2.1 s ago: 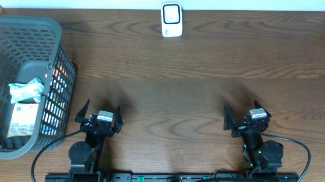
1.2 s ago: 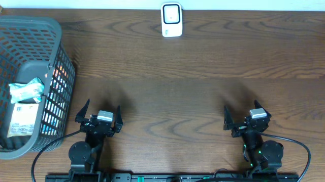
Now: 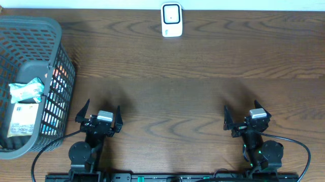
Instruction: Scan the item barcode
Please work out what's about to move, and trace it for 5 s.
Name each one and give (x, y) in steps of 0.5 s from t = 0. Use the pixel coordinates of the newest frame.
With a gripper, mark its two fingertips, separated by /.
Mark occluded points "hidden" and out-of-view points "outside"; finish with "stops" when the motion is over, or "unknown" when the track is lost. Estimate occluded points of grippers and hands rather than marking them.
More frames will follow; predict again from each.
robot's left gripper: (90, 101)/(117, 107) (90, 98)/(118, 103) (93, 70)/(122, 79) (90, 45)/(121, 53) (50, 31)/(83, 27) outside/(1, 48) (3, 95)/(16, 77) (20, 104)/(32, 89) (32, 109)/(42, 95) (37, 105)/(41, 100) (25, 94)/(26, 92)

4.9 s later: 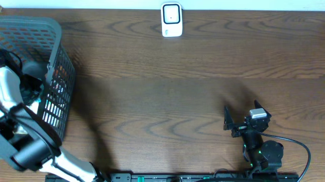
small teal tissue pack: (35, 97) hidden (84, 54) (133, 76) (148, 83) (153, 84) stops
robot's left gripper: (33, 100)/(35, 97) (4, 78)/(5, 76) (55, 52)/(57, 51) (129, 69)/(131, 69) (148, 78)/(150, 78) (141, 75)/(163, 81) (101, 29)/(133, 29) outside/(9, 49) (5, 98)/(21, 78) (21, 115)/(35, 97) (26, 118)/(40, 101)

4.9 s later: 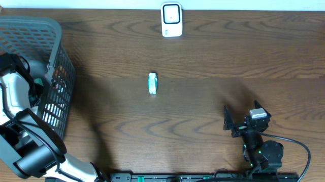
large white printed pouch: (32, 118) (32, 118) (30, 116) (25, 103) (53, 84) (104, 63) (144, 67) (165, 68) (173, 73) (174, 79) (174, 80)
robot's left gripper: (24, 117)/(38, 100) (29, 123)/(44, 108) (32, 120)/(35, 118) (26, 105)/(27, 104) outside (87, 48)/(89, 47) (146, 64)/(148, 64) (174, 63)/(175, 63) (172, 71)/(176, 72) (170, 71)/(184, 75) (87, 27)/(109, 22)

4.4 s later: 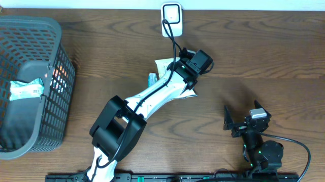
mint green wipes packet: (26, 89) (26, 89) (26, 89) (26, 89) (27, 89) (28, 90) (28, 90) (29, 91) (28, 92) (41, 56) (94, 49)
robot's left gripper: (171, 73)/(185, 77) (122, 30)/(142, 28) outside/(9, 44) (10, 83)/(23, 67) (17, 97)/(28, 81) (22, 98)/(32, 83) (27, 100)/(36, 86) (31, 98)/(36, 90) (34, 96)/(35, 95) (10, 71)/(11, 69) (106, 52)/(108, 51)

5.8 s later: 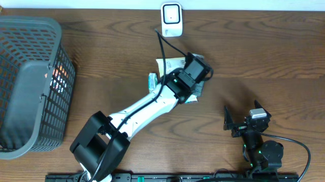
mint green wipes packet: (192, 86) (189, 88) (189, 88) (190, 89) (191, 89) (191, 89) (196, 89) (203, 89) (205, 89) stops
robot's left gripper: (192, 79)/(193, 79) (176, 80)/(177, 80) (167, 82)/(168, 82) (178, 83)/(179, 83) (170, 82)/(171, 82) (171, 83)/(172, 83) (181, 83)/(182, 83) (191, 88)/(192, 89) (130, 33)/(133, 32) (10, 70)/(23, 55) (21, 87)/(35, 69)

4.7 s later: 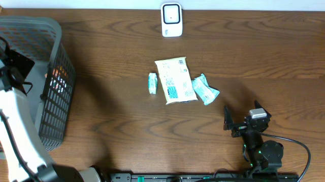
robot's left gripper: (6, 83)/(20, 63) (27, 88)/(41, 70) (37, 91)/(51, 75) (40, 90)/(55, 76) (45, 87)/(56, 76) (49, 86)/(56, 79) (39, 105)/(44, 98) (33, 91)/(43, 80) (43, 79)/(57, 70) (43, 76)/(58, 70) (47, 79)/(61, 74)

